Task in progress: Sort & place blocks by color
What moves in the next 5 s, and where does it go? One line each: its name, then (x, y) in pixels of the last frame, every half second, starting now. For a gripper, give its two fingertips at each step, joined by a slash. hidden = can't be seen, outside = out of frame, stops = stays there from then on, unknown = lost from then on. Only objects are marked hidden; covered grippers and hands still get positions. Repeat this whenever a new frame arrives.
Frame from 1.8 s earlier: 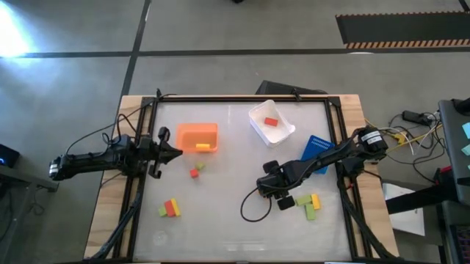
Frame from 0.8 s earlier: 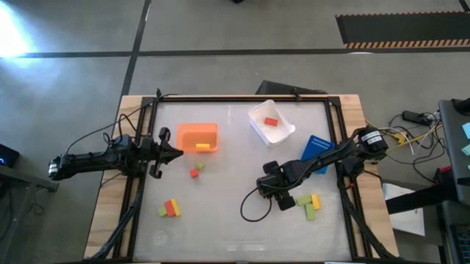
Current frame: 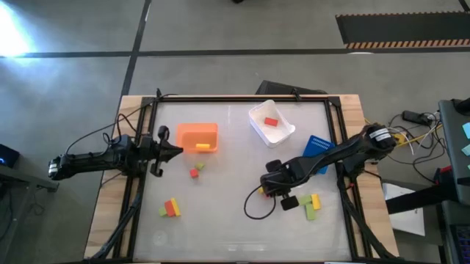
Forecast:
red rectangular block: (270, 193) (270, 193) (270, 193) (270, 194) (264, 168) (256, 136) (258, 121) (265, 116) (269, 115) (271, 117) hidden
robot's left gripper: (185, 151)/(185, 151) (183, 147)/(183, 147) (182, 146)/(182, 146) (182, 146)/(182, 146) (181, 142)/(181, 142) (186, 128)/(186, 128) (200, 123)/(200, 123) (197, 116)/(197, 116) (194, 114)/(194, 114) (198, 116)/(198, 116) (207, 123)/(207, 123)
robot's right gripper: (275, 190)/(275, 190) (277, 190)/(276, 188) (274, 197)/(270, 187) (274, 197)/(271, 190) (272, 191)/(270, 186) (252, 144)/(253, 138) (254, 114)/(256, 109) (272, 121)/(275, 117) (271, 121)/(274, 118) (270, 120)/(276, 115) (267, 121)/(271, 117)

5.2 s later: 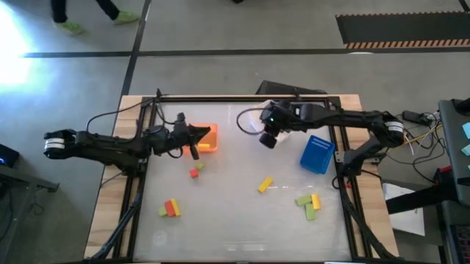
small green cube: (200, 166) (200, 166) (200, 166) hidden hidden hidden hidden hidden hidden (231, 144) (232, 140)
robot's left gripper: (211, 129)/(211, 129) (210, 144)/(210, 144) (190, 181)/(190, 181) (205, 170)/(205, 170) (198, 162)/(204, 167) (197, 162)/(203, 167) (197, 163)/(203, 168) (199, 165)/(201, 166) (227, 156)/(227, 158) (235, 144)/(235, 146) (235, 141)/(235, 143)
robot's right gripper: (266, 127)/(268, 123) (269, 132)/(270, 130) (270, 130)/(271, 128) (271, 131)/(272, 129) (271, 131)/(272, 129) (271, 131)/(272, 129) (271, 131)/(272, 129) (271, 131)/(272, 129) (260, 145)/(260, 143) (249, 147)/(249, 143) (239, 148)/(241, 134)

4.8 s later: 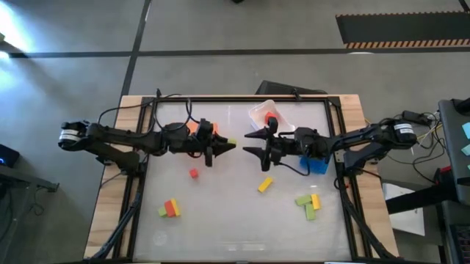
small green cube: (232, 142) (232, 138) (232, 136) (231, 136) (231, 137) (232, 138) (232, 139) (232, 141) (243, 134) hidden hidden
robot's left gripper: (235, 142)/(235, 144) (235, 139)/(235, 141) (235, 138)/(235, 140) (235, 137)/(235, 139) (235, 137)/(235, 139) (235, 138)/(235, 140) (234, 136)/(235, 139) (229, 129)/(230, 134) (221, 127)/(222, 134) stops
robot's right gripper: (243, 147)/(244, 136) (233, 148)/(235, 133) (232, 146)/(234, 133) (233, 145)/(234, 134) (231, 144)/(232, 133) (228, 143)/(229, 135) (228, 143)/(229, 136) (229, 142)/(230, 135) (247, 135)/(249, 127) (298, 135)/(304, 131) (312, 150)/(320, 146)

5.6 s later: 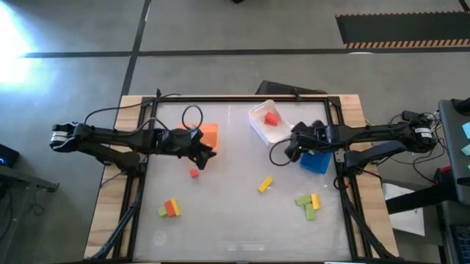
small red cube: (194, 173) (194, 173) hidden hidden (195, 173) (196, 173) (197, 172) hidden hidden (221, 159) (231, 152)
robot's left gripper: (213, 149)/(216, 153) (205, 156)/(209, 160) (201, 161)/(203, 167) (194, 170)/(196, 175) (194, 171)/(197, 177) (193, 168)/(197, 175) (193, 164)/(197, 174) (195, 165)/(199, 174) (202, 165)/(204, 170) (225, 154)/(227, 160) (234, 149)/(234, 154)
robot's right gripper: (292, 143)/(299, 136) (272, 134)/(277, 125) (269, 132)/(273, 122) (270, 122)/(275, 113) (270, 122)/(275, 112) (270, 122)/(275, 113) (270, 123)/(275, 113) (270, 123)/(275, 113) (270, 124)/(275, 115) (259, 145)/(258, 133) (259, 150)/(259, 138)

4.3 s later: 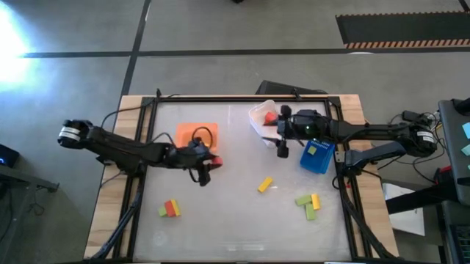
small red cube: (217, 161) (227, 155) (233, 150) (234, 146) (236, 142) (237, 141) (237, 141) (239, 128) (248, 114) (268, 103) (273, 119)
robot's left gripper: (219, 159)/(221, 164) (232, 152)/(232, 158) (236, 149)/(236, 154) (234, 143)/(235, 148) (238, 140)/(239, 144) (239, 139)/(240, 143) (239, 139)/(241, 145) (230, 130)/(234, 139) (220, 119)/(225, 129) (210, 109)/(218, 119) (206, 107)/(215, 116)
robot's right gripper: (262, 137)/(263, 126) (261, 147)/(262, 135) (247, 148)/(247, 137) (238, 149)/(239, 138) (238, 148)/(239, 137) (238, 148)/(238, 138) (238, 146)/(238, 140) (239, 132)/(240, 126) (246, 110)/(247, 104) (267, 105)/(270, 101) (276, 124)/(279, 121)

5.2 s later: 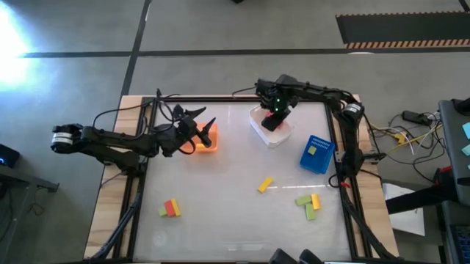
robot's left gripper: (206, 108)/(215, 117) (206, 109)/(215, 117) (207, 112)/(215, 120) (211, 125)/(218, 131) (216, 136)/(222, 139) (219, 171)/(228, 174) (196, 208)/(207, 209) (181, 210)/(181, 210) (177, 209)/(178, 209) (175, 207)/(175, 207) (184, 203)/(185, 203)
robot's right gripper: (277, 126)/(280, 123) (277, 127)/(281, 122) (268, 114)/(272, 109) (256, 106)/(258, 100) (260, 105)/(262, 100) stops

